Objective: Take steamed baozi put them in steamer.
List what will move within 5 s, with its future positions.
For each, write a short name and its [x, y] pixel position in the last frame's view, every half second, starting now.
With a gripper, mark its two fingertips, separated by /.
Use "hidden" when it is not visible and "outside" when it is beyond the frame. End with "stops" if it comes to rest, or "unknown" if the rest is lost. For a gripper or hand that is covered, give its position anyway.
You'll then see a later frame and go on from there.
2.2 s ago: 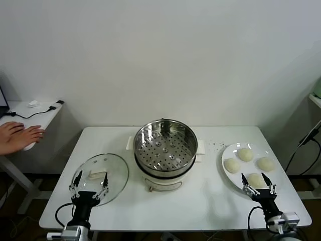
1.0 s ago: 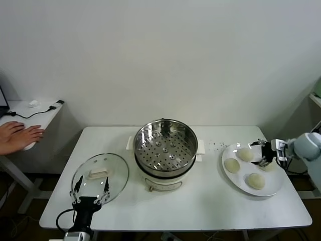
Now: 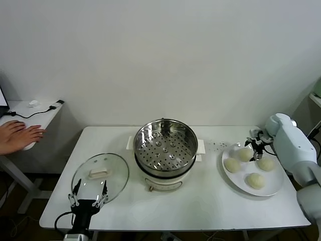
white baozi: [245, 154] [245, 154] [244, 150] [232, 130] [196, 116] [170, 124] [166, 135] [167, 137] stops
robot's left gripper: [80, 178]/[104, 179] [80, 179]/[105, 181] [79, 182]/[104, 183] [78, 184]/[103, 185] [80, 186]/[105, 188] [80, 188]/[105, 190] [79, 190]/[104, 191] [79, 192]/[104, 193] [80, 193]/[105, 194] [78, 187]/[104, 188] [76, 187]/[101, 189]
robot's right gripper: [245, 148]/[250, 163] [243, 150]/[247, 162] [243, 148]/[246, 158] [224, 120]/[232, 130] [182, 113]/[194, 118] [160, 127]/[173, 129] [162, 137]/[174, 138] [159, 137]/[177, 138] [164, 122]/[182, 127] [211, 114]/[219, 131] [239, 144]/[244, 161]

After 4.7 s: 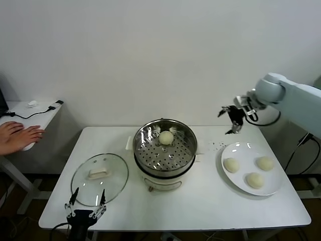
white baozi: [232, 165] [232, 165] [232, 165] [231, 165] [231, 164] [221, 137] [208, 118] [185, 129] [162, 141] [152, 148] [152, 149]
robot's left gripper: [77, 186]/[103, 188] [77, 188]/[102, 190] [76, 192]/[101, 193] [76, 194]/[101, 195] [77, 194]/[102, 196] [80, 195]/[105, 197] [85, 193]/[110, 196] [85, 189]/[110, 192] [83, 188]/[108, 191] [85, 190]/[110, 193] [85, 191]/[110, 194]
robot's right gripper: [227, 126]/[232, 143] [240, 151]/[244, 168] [232, 157]/[236, 173] [230, 160]/[233, 174] [231, 161]/[233, 172] [227, 136]/[229, 147] [195, 110]/[197, 121] [162, 123]/[163, 135] [153, 140]/[154, 152] [153, 143]/[154, 158] [153, 138]/[154, 155]

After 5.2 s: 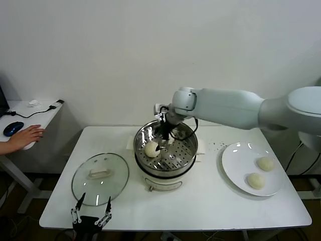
white baozi: [256, 181] [256, 181] [256, 181] [256, 181] [256, 181] [255, 179] [249, 168] [223, 133] [183, 132] [169, 158] [167, 161]
robot's left gripper: [85, 191]/[109, 195] [83, 191]/[108, 193] [82, 192]/[107, 195] [81, 195]/[106, 197] [82, 196]/[107, 199] [82, 197]/[107, 199] [81, 197]/[106, 200] [83, 197]/[108, 200] [83, 197]/[108, 200] [83, 201]/[107, 204] [84, 202]/[108, 205]
robot's right gripper: [159, 133]/[161, 150] [205, 128]/[209, 147] [245, 154]/[251, 173] [254, 168]/[261, 186] [253, 172]/[260, 190] [254, 176]/[259, 187] [248, 165]/[255, 175] [212, 122]/[223, 129] [171, 134]/[184, 137] [162, 160]/[175, 160] [158, 166]/[176, 165]

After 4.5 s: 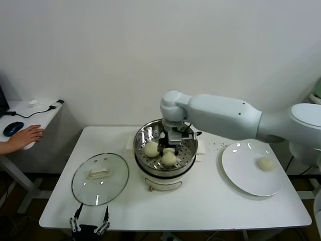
white baozi: [266, 164] [266, 164] [266, 164] [266, 164] [266, 164] [266, 164] [266, 164] [266, 164] [266, 163] [260, 153] [230, 124]
robot's left gripper: [83, 201]/[107, 204] [84, 202]/[108, 205] [85, 200]/[109, 203] [88, 197]/[112, 201] [87, 195]/[111, 199] [87, 196]/[111, 200] [88, 197]/[111, 201] [87, 198]/[111, 202] [87, 199]/[111, 203] [89, 199]/[112, 203] [95, 196]/[119, 201]
robot's right gripper: [162, 160]/[175, 160] [158, 166]/[176, 165] [162, 149]/[181, 151] [200, 124]/[213, 139] [248, 142]/[255, 159] [267, 153]/[272, 169] [267, 157]/[272, 173] [265, 157]/[269, 173] [267, 160]/[269, 171] [263, 151]/[265, 161] [229, 119]/[230, 129]

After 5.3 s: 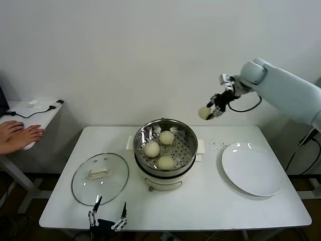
white baozi: [205, 113] [182, 127] [180, 144] [180, 148] stops
robot's left gripper: [101, 195]/[124, 201] [106, 194]/[129, 200] [103, 194]/[126, 199] [103, 193]/[125, 199] [102, 191]/[125, 197] [97, 190]/[121, 195] [90, 183]/[114, 187] [80, 178]/[104, 184] [83, 167]/[94, 180] [97, 165]/[102, 177] [100, 161]/[102, 173]
robot's right gripper: [204, 111]/[205, 121] [183, 126]/[184, 136] [182, 141]/[183, 151] [181, 144]/[183, 158] [182, 137]/[184, 153] [187, 121]/[188, 138] [195, 113]/[188, 130] [207, 113]/[193, 126] [236, 130]/[218, 137] [252, 143]/[234, 147] [258, 148]/[239, 151]

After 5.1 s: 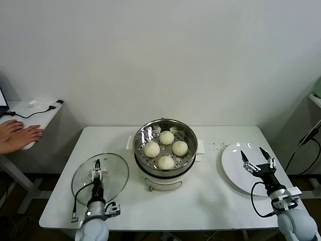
glass lid with white handle: [100, 179] [100, 179] [100, 179] [95, 177] [86, 168] [91, 156] [120, 150] [149, 144] [167, 143] stops
robot's left gripper: [99, 159]/[101, 172] [96, 155]/[98, 167] [96, 159]/[98, 164] [94, 159]/[95, 160] [83, 150]/[83, 151] [85, 131]/[86, 133] [116, 121]/[117, 123] [150, 117]/[151, 119] [167, 120]/[167, 122] [165, 123]/[165, 124] [164, 124]/[164, 125]
robot's right gripper: [258, 149]/[239, 152] [259, 151]/[240, 154] [260, 152]/[240, 155] [261, 152]/[242, 156] [265, 151]/[245, 154] [265, 149]/[245, 153] [265, 147]/[245, 151] [270, 149]/[251, 152] stops

